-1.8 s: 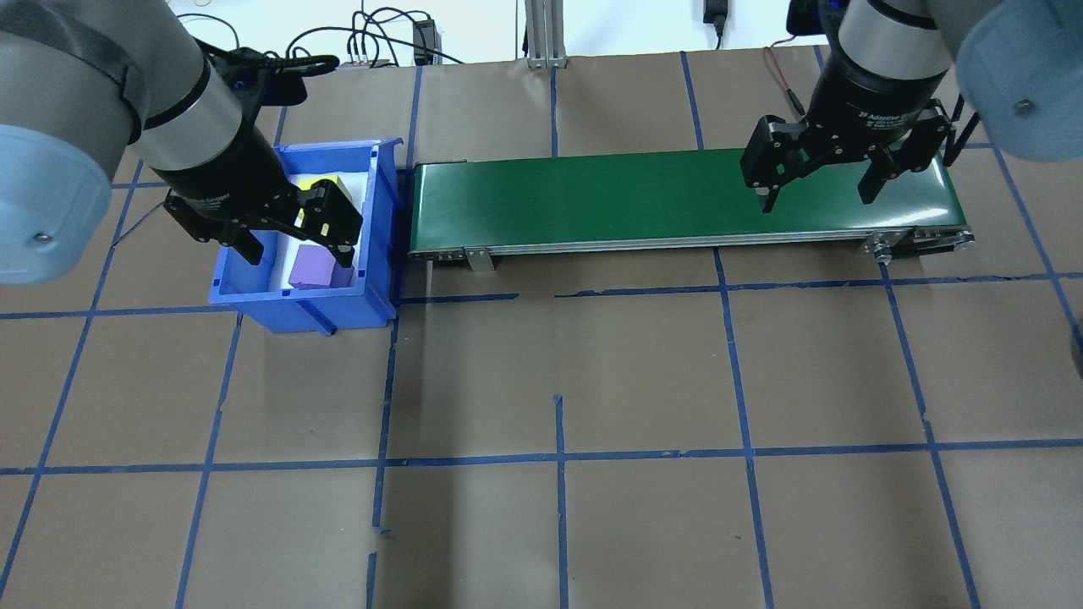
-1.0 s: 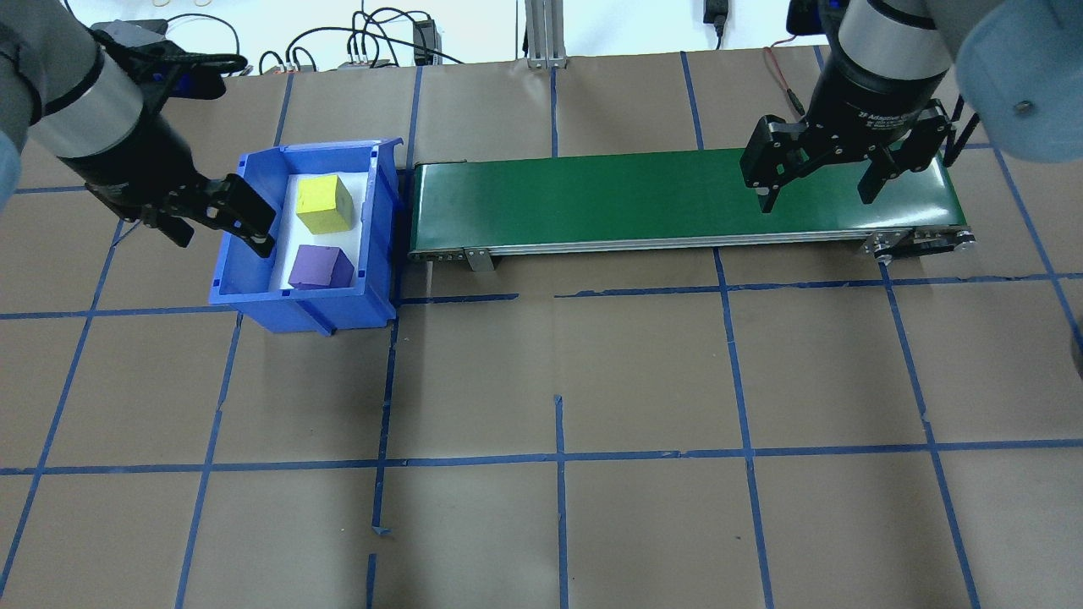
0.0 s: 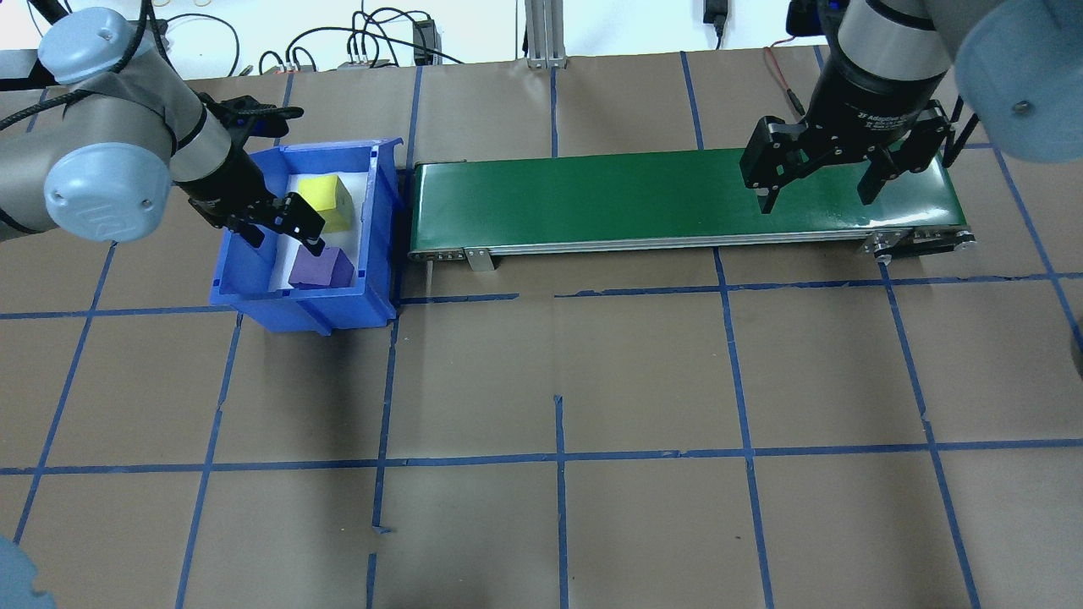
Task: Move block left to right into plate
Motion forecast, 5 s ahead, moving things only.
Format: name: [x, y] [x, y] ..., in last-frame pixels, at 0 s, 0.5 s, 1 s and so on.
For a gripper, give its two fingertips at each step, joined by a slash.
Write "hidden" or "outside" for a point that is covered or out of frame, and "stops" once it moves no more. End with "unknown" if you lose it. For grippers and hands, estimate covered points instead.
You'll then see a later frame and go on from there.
purple block: [320, 269] [320, 269] [320, 269] [320, 269] [307, 233] [320, 186] [380, 180] [427, 194] [444, 202] [466, 201] [489, 199]
robot's left gripper: [261, 244]/[316, 251] [283, 262]/[336, 271] [291, 266]/[340, 274] [317, 280]/[333, 283] [297, 238]/[314, 241] [300, 184]/[321, 190] [374, 181]/[395, 186] [399, 189]/[452, 203] [396, 177]/[451, 192] [315, 141]/[373, 157] [270, 167]/[328, 172]

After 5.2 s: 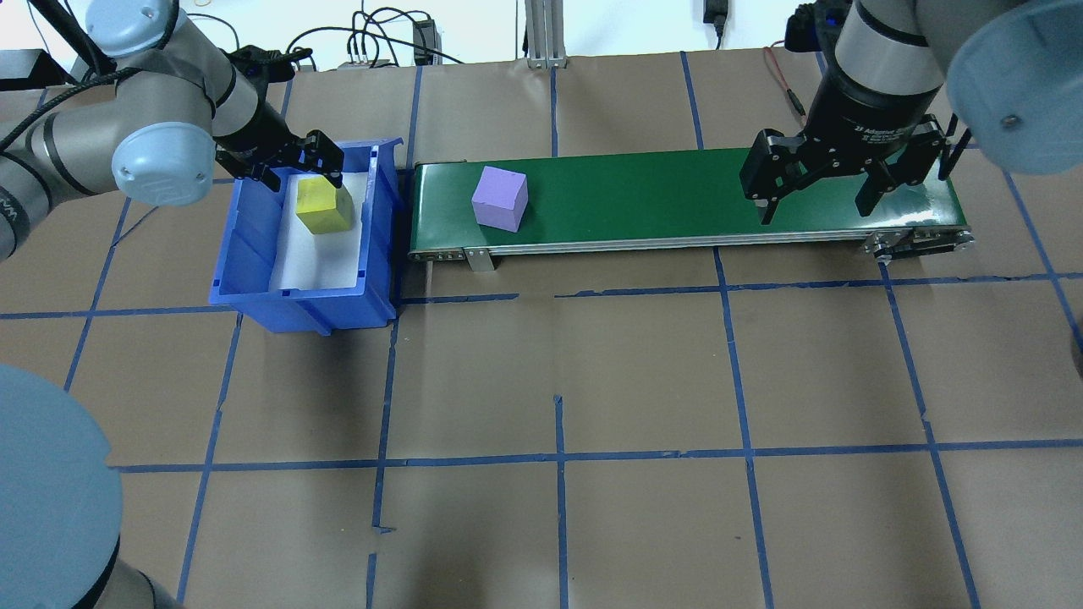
purple block: [499, 198] [525, 198] [549, 196] [567, 195] [595, 193] [615, 193] [643, 191] [667, 190] [680, 189] [713, 187] [737, 186]
yellow block: [323, 203] [323, 202] [321, 197] [305, 161] [363, 134] [411, 167] [443, 189] [463, 186] [474, 184] [507, 184] [529, 183]
robot's left gripper: [279, 186]/[336, 182] [304, 216]/[350, 207] [322, 208]/[337, 205] [297, 159]/[316, 155] [359, 139]/[382, 134] [414, 184]/[436, 181] [415, 194]/[473, 186] [408, 171]/[469, 163] [357, 163]/[424, 157] [268, 178]/[342, 172] [226, 206]/[311, 200]
robot's right gripper: [765, 216]/[857, 209] [765, 216]/[857, 209] [765, 215]/[857, 208] [769, 214]/[861, 208] [780, 205]/[872, 200] [823, 185]/[907, 187] [846, 173]/[922, 180] [806, 153]/[871, 162] [787, 145]/[848, 156] [772, 143]/[829, 158] [767, 149]/[824, 166]

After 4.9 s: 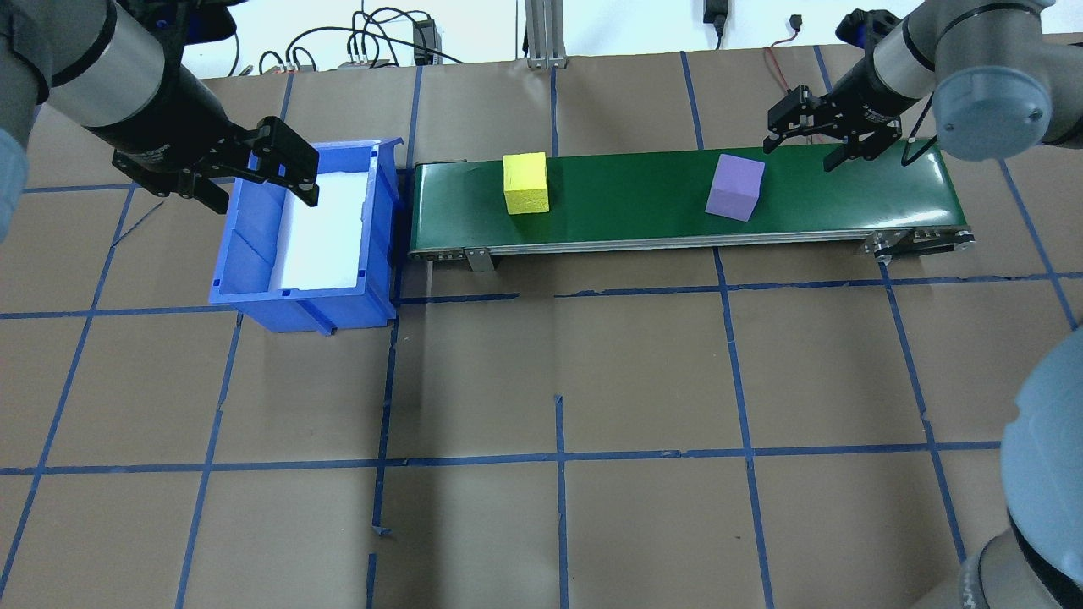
purple block: [734, 186] [757, 186] [781, 185] [803, 184] [836, 186] [874, 186] hidden hidden hidden hidden hidden
yellow block: [526, 183] [548, 182] [570, 181] [592, 179] [614, 179] [632, 178] [659, 176] [684, 176] [704, 174] [723, 174] [752, 173]
robot's right gripper: [768, 149]/[824, 166] [764, 150]/[819, 173] [763, 151]/[817, 175] [772, 166]/[825, 185] [819, 183]/[846, 189] [895, 184]/[903, 185] outside outside outside outside [917, 178]/[982, 192]

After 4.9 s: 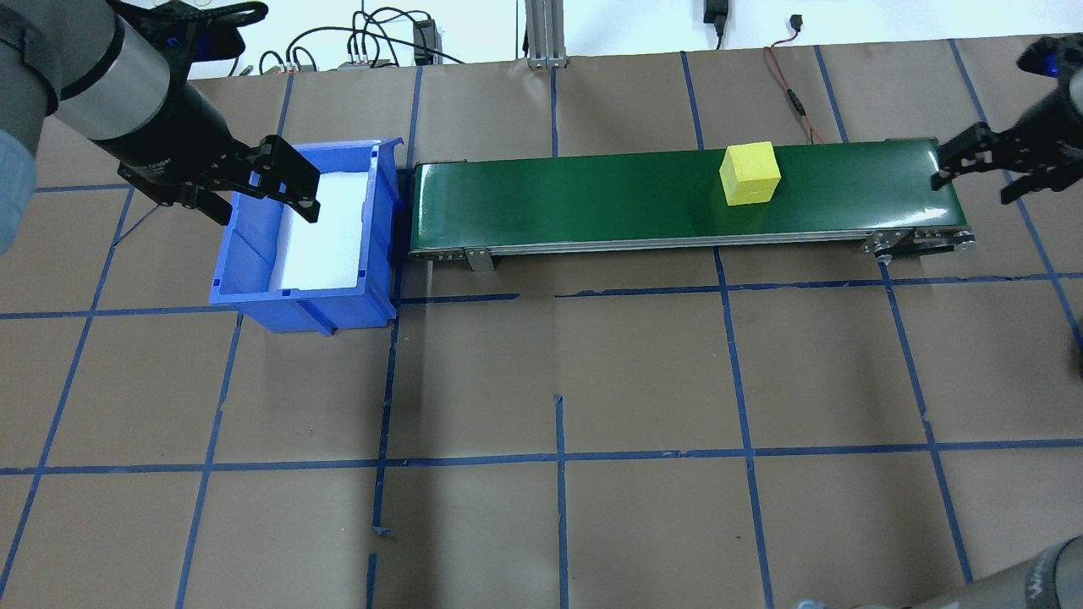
yellow block: [750, 173] [772, 173] [796, 171] [821, 174] [911, 185] [1028, 263] hidden hidden hidden hidden hidden
robot's right gripper: [938, 186]/[1005, 199] [812, 149]/[872, 162] [785, 159]/[841, 170] [801, 179]/[827, 183] [871, 183]/[885, 183] [1037, 268]/[1052, 267] outside outside outside outside [869, 225]/[951, 229]

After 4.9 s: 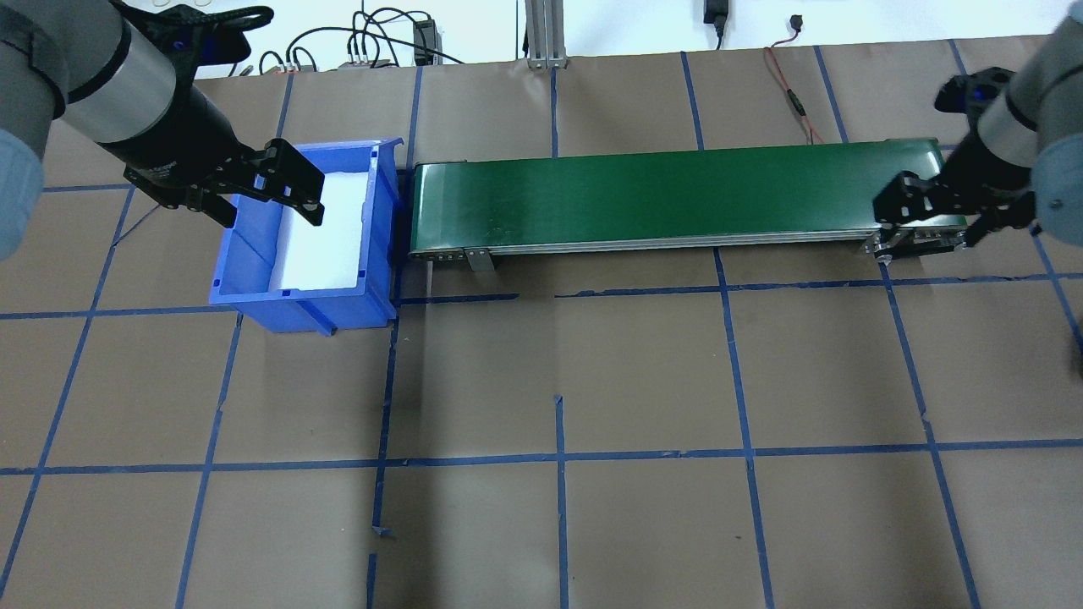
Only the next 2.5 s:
robot's right gripper: [888, 236]/[969, 241] [758, 180]/[845, 188] [744, 180]/[835, 184] [757, 188]/[847, 194] [763, 198]/[852, 204] [763, 201]/[852, 208]

